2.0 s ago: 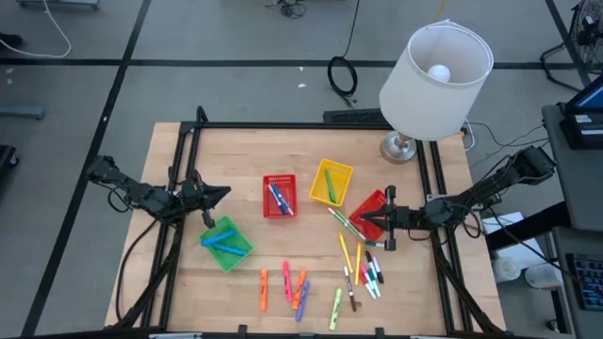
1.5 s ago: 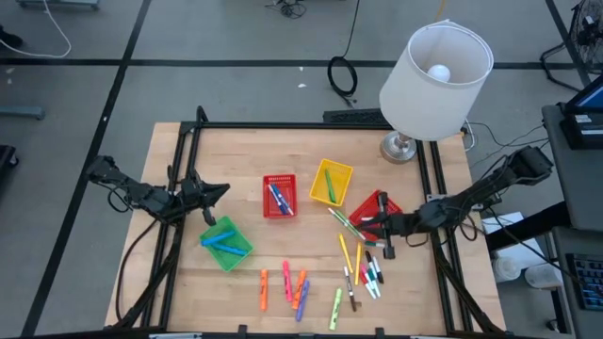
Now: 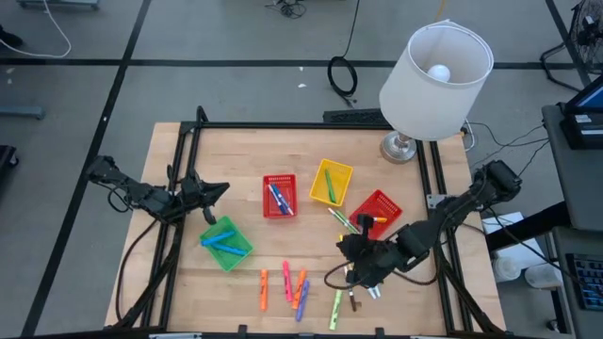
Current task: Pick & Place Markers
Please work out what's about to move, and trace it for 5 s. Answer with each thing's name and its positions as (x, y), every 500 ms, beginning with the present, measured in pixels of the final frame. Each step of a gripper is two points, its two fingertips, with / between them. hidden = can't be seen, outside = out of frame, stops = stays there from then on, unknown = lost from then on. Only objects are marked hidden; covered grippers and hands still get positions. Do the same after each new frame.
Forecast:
yellow marker: (346, 253) hidden hidden (346, 253) hidden hidden hidden hidden hidden (329, 251) hidden
robot's right gripper: (337, 245)/(337, 245) (343, 250)/(343, 250) (332, 249)/(334, 246) (334, 250)/(339, 242) (336, 249)/(342, 241) (337, 249)/(342, 241) (334, 251)/(338, 245) (327, 250)/(328, 248) (322, 247)/(322, 246) (318, 244)/(318, 244) (311, 255)/(314, 243)

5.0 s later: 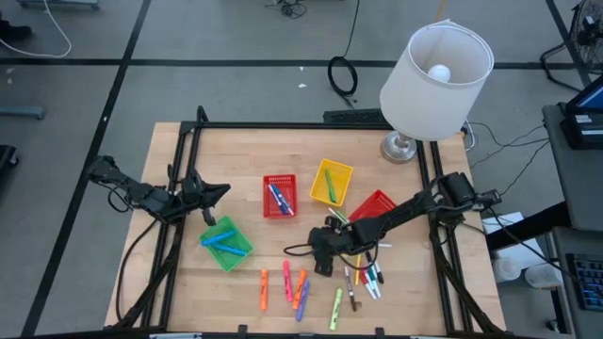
robot's right gripper: (311, 255)/(314, 243) (320, 247)/(320, 245) (313, 240)/(313, 238) (312, 197)/(313, 195) (321, 188)/(320, 187) (319, 190)/(318, 188) (320, 184)/(317, 177) (321, 178)/(321, 168) (382, 213)/(382, 213) (381, 217)/(381, 217) (369, 212)/(369, 212)

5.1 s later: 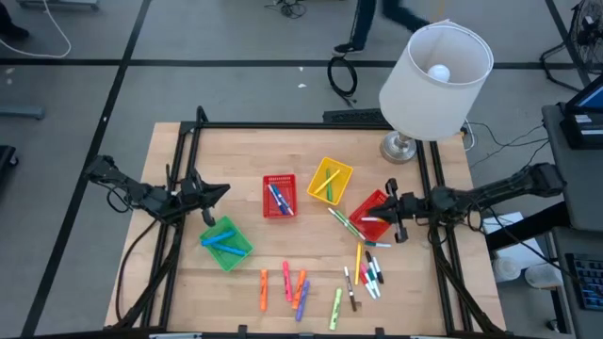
white marker with dark green cap: (378, 244) (378, 244) (378, 244) (378, 244) (378, 244) (377, 245) (373, 247) (366, 241) hidden hidden hidden
robot's right gripper: (368, 211)/(368, 211) (362, 231)/(362, 231) (378, 249)/(378, 249) (381, 252)/(385, 243) (382, 249)/(385, 240) (382, 251)/(383, 247) (376, 259)/(376, 258) (363, 256)/(363, 255) (389, 210)/(389, 209) (383, 209)/(383, 208) (382, 210)/(382, 208)

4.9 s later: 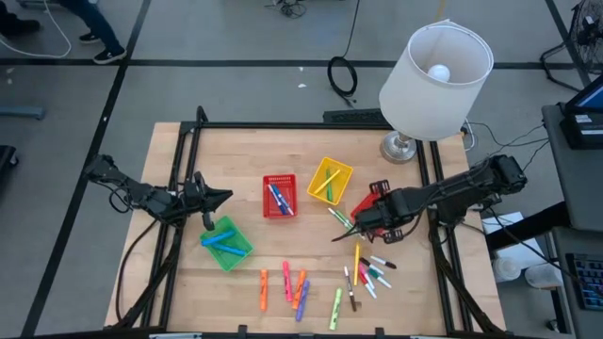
robot's left gripper: (232, 192)/(233, 193) (232, 192)/(233, 193) (232, 192)/(233, 193) (232, 192)/(233, 193) (231, 188)/(232, 189) (230, 186)/(231, 187) (230, 189)/(230, 189) (269, 224)/(269, 225) (283, 252)/(282, 255) (223, 232)/(225, 237) (210, 240)/(211, 245)
robot's right gripper: (380, 209)/(379, 207) (384, 211)/(383, 206) (380, 211)/(380, 204) (382, 229)/(382, 228) (380, 225)/(380, 225) stops

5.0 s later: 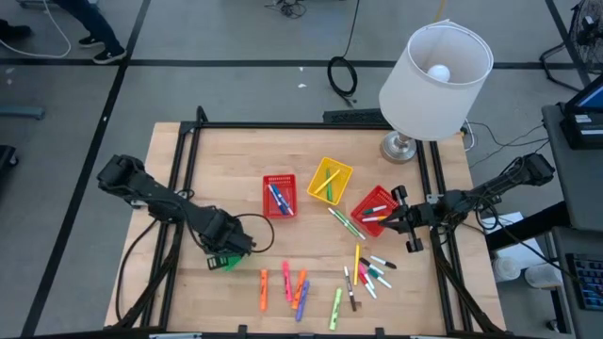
robot's left gripper: (210, 240)/(211, 245) (216, 230)/(217, 242) (218, 227)/(219, 239) (210, 229)/(212, 242) (215, 234)/(215, 237) (225, 239)/(224, 242) (221, 230)/(217, 245) (266, 249)/(260, 261) (274, 277)/(262, 285) (268, 284)/(257, 290) (264, 291)/(261, 293)

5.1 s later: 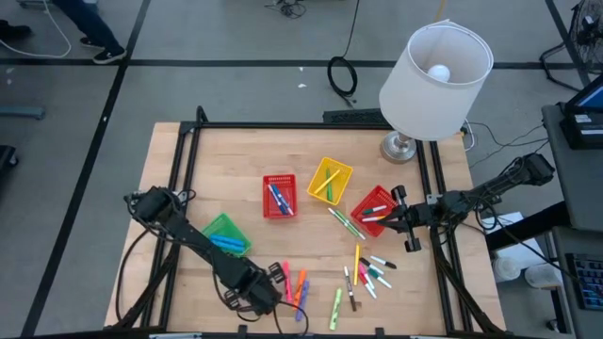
orange marker: hidden (236, 237) (230, 240) (226, 243) stops
robot's left gripper: (267, 289)/(264, 291) (254, 245)/(252, 249) (233, 238)/(232, 241) (227, 243)/(225, 246) (236, 233)/(231, 250) (223, 194)/(223, 202) (236, 203)/(236, 203) stops
robot's right gripper: (379, 221)/(379, 221) (379, 221)/(379, 221) (379, 221)/(379, 221) (379, 221)/(379, 221) (379, 221)/(379, 221) (379, 222)/(379, 222) (376, 216)/(376, 216) (372, 205)/(372, 205) (371, 203)/(371, 203) (352, 212)/(352, 212) (341, 278)/(341, 278)

